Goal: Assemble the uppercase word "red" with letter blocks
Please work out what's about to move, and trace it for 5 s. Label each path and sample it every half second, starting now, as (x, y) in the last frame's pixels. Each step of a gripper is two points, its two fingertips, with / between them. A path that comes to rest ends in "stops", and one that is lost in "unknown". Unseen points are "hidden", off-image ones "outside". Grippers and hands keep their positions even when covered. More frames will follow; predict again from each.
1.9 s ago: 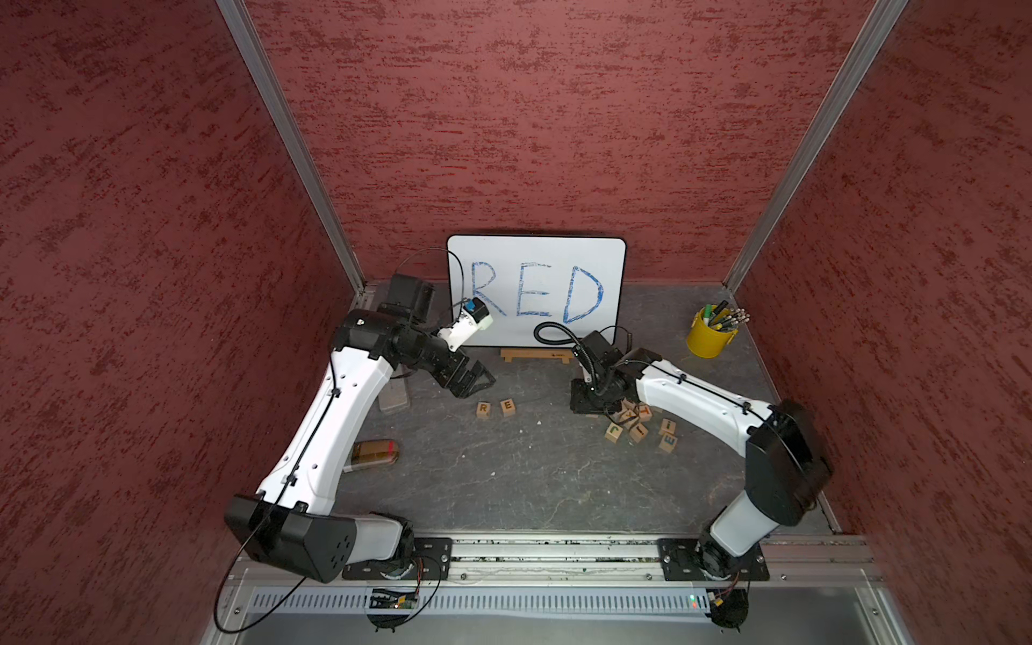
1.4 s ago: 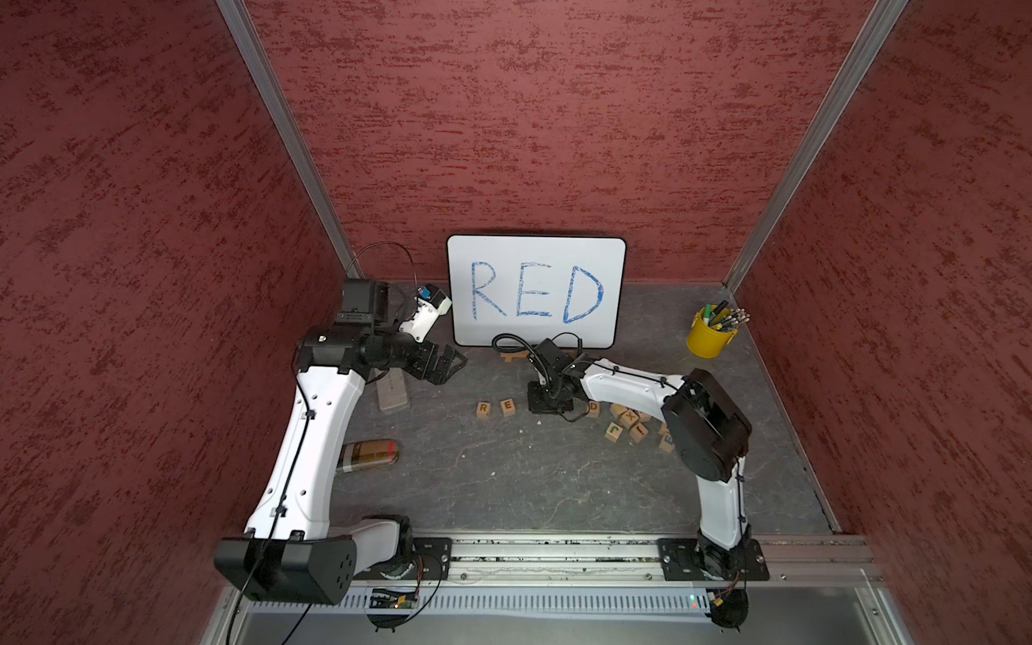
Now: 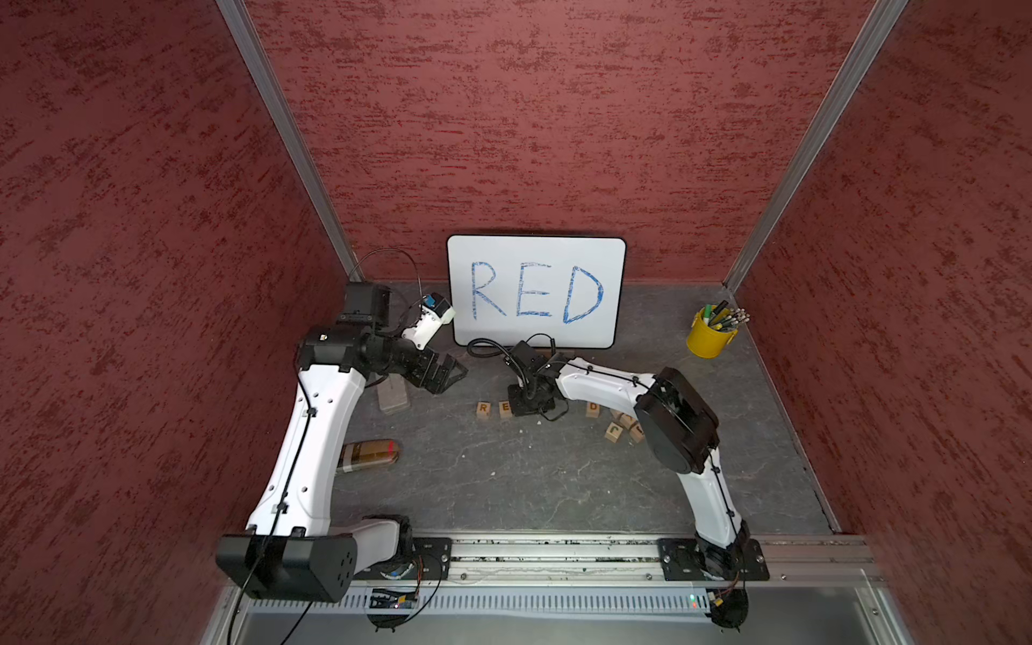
wooden letter D block: (592, 408) (592, 408) (592, 408) (592, 408) (592, 408) (592, 408) (592, 408) (593, 409) (590, 407) (585, 403) (569, 398)
robot's left gripper: (433, 351)/(465, 373) (440, 348)/(470, 373) (484, 357)/(507, 387) stops
robot's right gripper: (513, 410)/(525, 409) (521, 404)/(538, 402) (585, 391)/(605, 393) (593, 401)/(613, 403) (594, 400)/(614, 401) (591, 406)/(610, 407) (588, 408)/(607, 409) (588, 408)/(604, 409) (588, 410)/(603, 411) (582, 406)/(594, 406) (563, 396)/(575, 397)

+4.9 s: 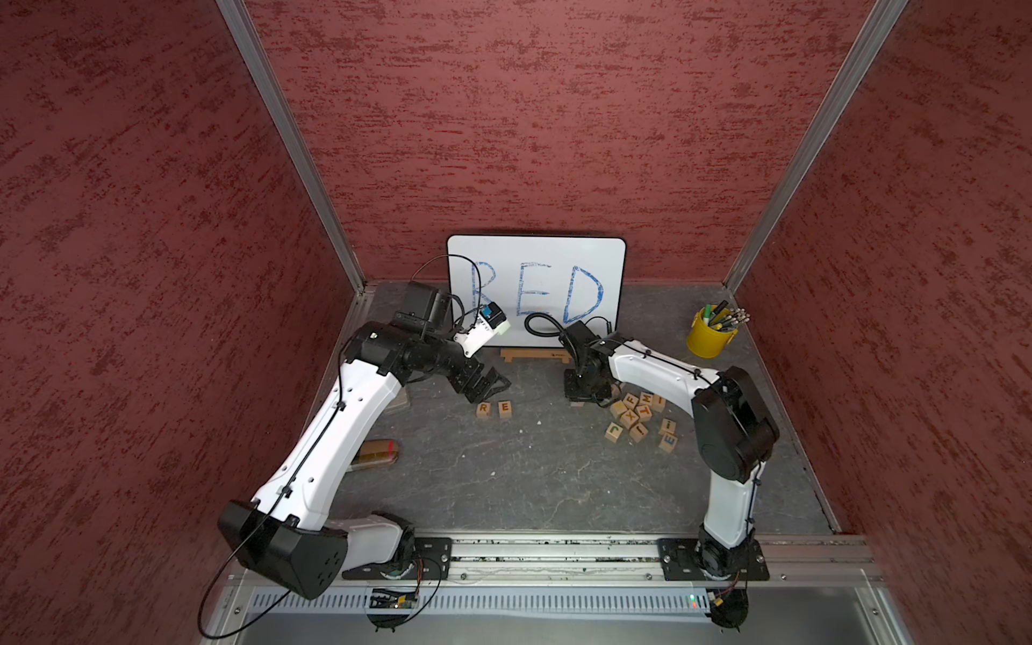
wooden letter D block: (576, 398) (540, 398) (531, 406) stops
robot's left gripper: (484, 353)/(508, 385) (467, 355)/(494, 384) (458, 359)/(486, 385) (459, 356)/(487, 383) (458, 355)/(487, 381) (422, 348)/(458, 363) (399, 370)/(438, 369) (409, 361)/(449, 366) (400, 361)/(440, 363) (401, 368)/(437, 367) (421, 366)/(452, 373)
robot's right gripper: (571, 399)/(583, 399) (537, 397)/(549, 397) (525, 404)/(537, 403) (523, 410)/(535, 409) (519, 410)/(539, 408) (517, 380)/(540, 378) (537, 348)/(574, 341) (584, 319)/(622, 315) (618, 325)/(656, 323) (641, 331)/(679, 333) (662, 327)/(701, 332)

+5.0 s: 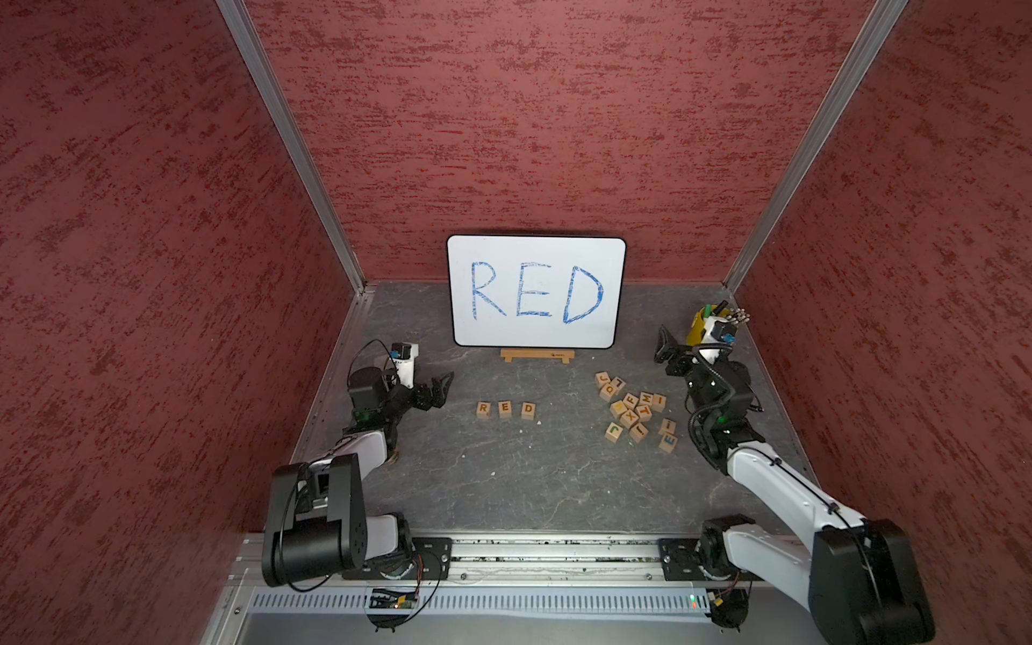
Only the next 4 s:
robot's left gripper: (421, 366)/(452, 373) (413, 363)/(448, 366) (402, 363)/(438, 362) stops
robot's right gripper: (662, 327)/(701, 332) (676, 348)/(717, 358) (679, 347)/(721, 357) (681, 358)/(722, 368) stops

